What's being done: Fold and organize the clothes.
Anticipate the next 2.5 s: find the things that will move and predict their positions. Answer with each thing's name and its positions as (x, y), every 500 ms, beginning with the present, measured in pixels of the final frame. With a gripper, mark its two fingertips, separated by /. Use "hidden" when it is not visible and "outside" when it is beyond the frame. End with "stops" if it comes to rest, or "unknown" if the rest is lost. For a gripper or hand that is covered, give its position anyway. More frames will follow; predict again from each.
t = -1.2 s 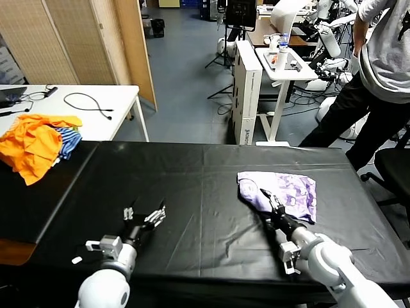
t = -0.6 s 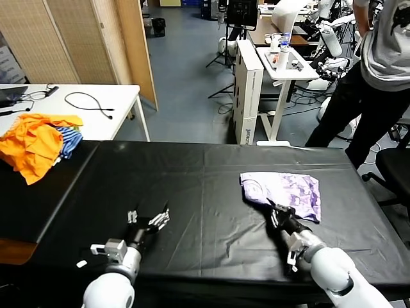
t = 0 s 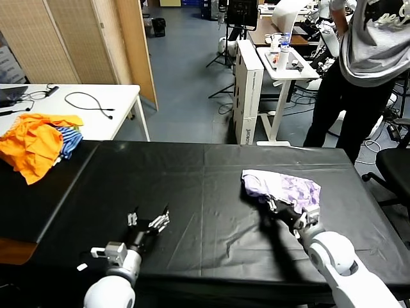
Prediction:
robot's left gripper: (146, 203)/(170, 205) (147, 205)/(171, 207) (146, 207)/(171, 208) (140, 206)/(165, 207) (127, 208)/(153, 210) (118, 230)/(146, 232)
robot's right gripper: (265, 190)/(263, 191) (271, 195)/(258, 195) (272, 189)/(251, 198) (296, 188)/(271, 193) (314, 207)/(288, 208) (312, 228)/(285, 229)

